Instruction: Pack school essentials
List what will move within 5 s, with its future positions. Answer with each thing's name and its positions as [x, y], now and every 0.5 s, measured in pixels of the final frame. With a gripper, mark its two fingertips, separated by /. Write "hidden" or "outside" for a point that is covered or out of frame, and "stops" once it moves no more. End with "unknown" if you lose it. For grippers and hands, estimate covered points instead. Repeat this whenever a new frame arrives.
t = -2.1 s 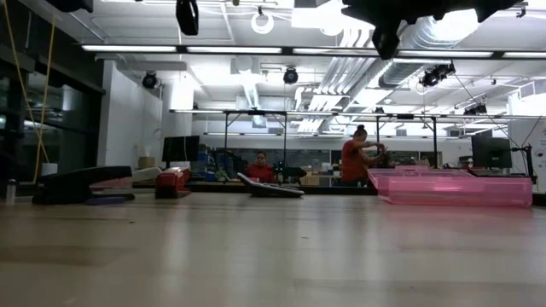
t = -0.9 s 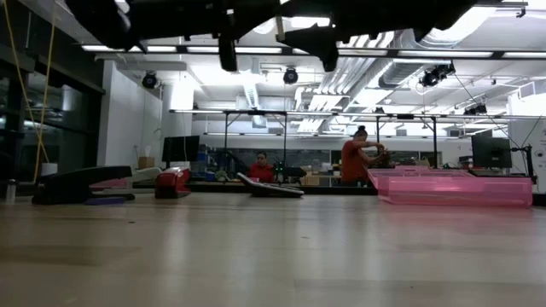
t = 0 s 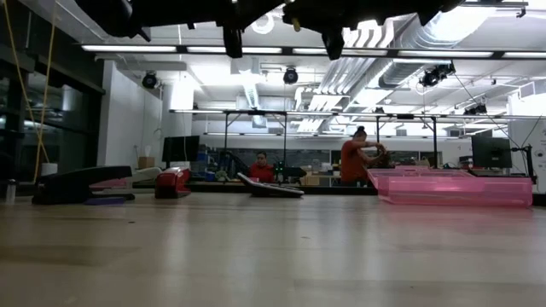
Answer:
yellow pen: [288, 3] [339, 15] [361, 48] [375, 86] [401, 116] [417, 129] [430, 136] [441, 148] [445, 154] stops
robot's left gripper: [286, 5]/outside [263, 1]/outside outside outside outside [231, 2]/[231, 2] [229, 5]/[229, 5] [233, 15]/[233, 15] [242, 20]/[242, 20] [250, 31]/[250, 30] [249, 33]/[249, 33]
robot's right gripper: [287, 11]/[287, 12] [347, 33]/[347, 33] [367, 70]/[367, 70] [378, 96]/[378, 97] [413, 135]/[413, 136] [428, 140]/[428, 140] [440, 146]/[441, 146] [456, 162]/[456, 162] stops

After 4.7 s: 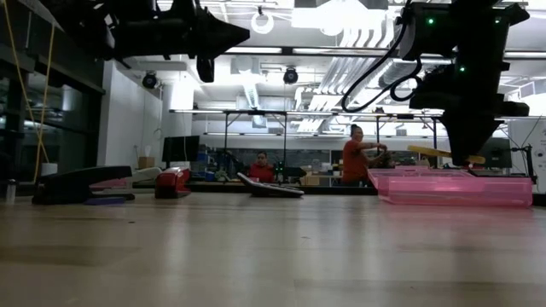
yellow pen: [446, 154] [444, 153] [444, 152] [450, 165] [464, 193] [460, 196] [456, 198] stops
robot's left gripper: [249, 33]/[249, 33] [249, 32]/[249, 32] [249, 33]/[249, 33] [249, 36]/[249, 36] [248, 37]/[248, 37] [247, 33]/[247, 33] [251, 10]/[251, 10] outside outside outside [254, 7]/[255, 6]
robot's right gripper: [458, 163]/[459, 163] [455, 162]/[456, 162] [454, 161]/[455, 161] [468, 179]/[468, 179] [481, 197]/[482, 196] [434, 160]/[446, 159] [345, 22]/[347, 41] outside/[344, 17] outside/[344, 11] [531, 12]/[490, 55] outside

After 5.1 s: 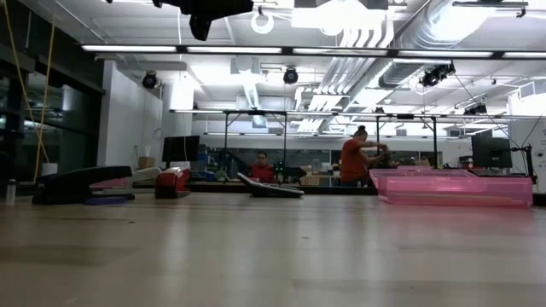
small dark blue eraser: hidden hidden hidden hidden hidden [285, 17] [294, 28] [440, 146] [460, 177] [457, 194] [457, 194]
robot's left gripper: [254, 7]/[254, 7] [253, 11]/[253, 11] [252, 14]/[252, 14] outside [234, 28]/[234, 28] [239, 5]/[239, 5] [239, 5]/[239, 5] [239, 6]/[239, 6] [239, 5]/[239, 5] [239, 3]/[239, 3] outside
robot's right gripper: outside outside outside [474, 109]/[472, 109] [296, 35]/[297, 37] [283, 2]/[283, 4] [299, 28]/[299, 30] [439, 144]/[440, 144] [457, 173]/[458, 172] [424, 159]/[428, 158] [371, 23]/[367, 42]

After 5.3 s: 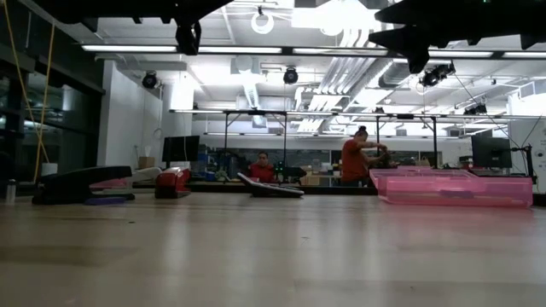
robot's left gripper: outside outside [238, 1]/[238, 0] [239, 24]/[238, 5] [207, 0]/outside [151, 37]/outside [66, 267]/outside outside [79, 283]/[78, 283] outside outside
robot's right gripper: [373, 20]/[368, 38] [374, 19]/[369, 35] [371, 27]/[371, 27] [372, 26]/[372, 26] [372, 27]/[372, 27] [373, 34]/[373, 34] [373, 35]/[373, 35] [373, 37]/[373, 37] [373, 36]/[373, 36] [373, 33]/[373, 33] [374, 22]/[374, 22]

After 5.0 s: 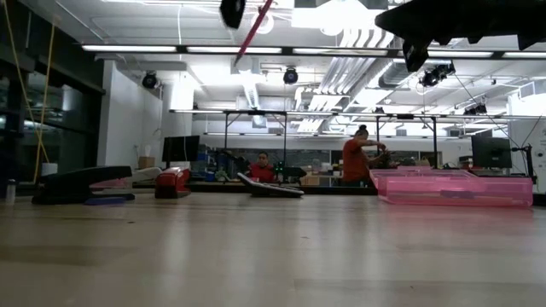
red pencil: [257, 24] [260, 22] [280, 22] [305, 23] [319, 21] [332, 24] [360, 41] [384, 71] [434, 120] [463, 170] [446, 177]
robot's right gripper: [374, 22]/[374, 22] [373, 16]/[373, 16] [368, 27]/[368, 28] [324, 16]/[323, 40] [316, 15]/[316, 26] [318, 20]/[318, 20] [370, 40]/[370, 40] [382, 38]/[382, 38] [433, 125]/[433, 125] [462, 172]/[462, 172] [456, 185]/[456, 185]

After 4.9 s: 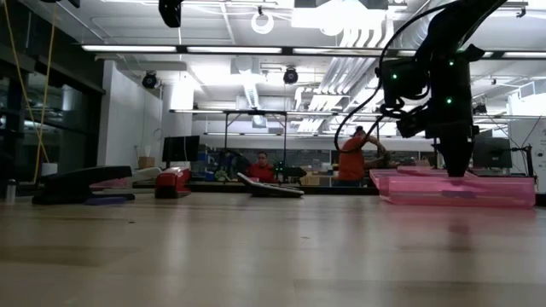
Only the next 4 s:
red pencil: [445, 177] [448, 181] [452, 196] stops
robot's right gripper: [456, 184]/[456, 184] [458, 181]/[459, 180] [357, 62]/[360, 79] [362, 11]/[357, 31] [361, 11]/[357, 30] [361, 12]/[357, 30] [362, 12]/[357, 30] [467, 41]/[459, 77] outside

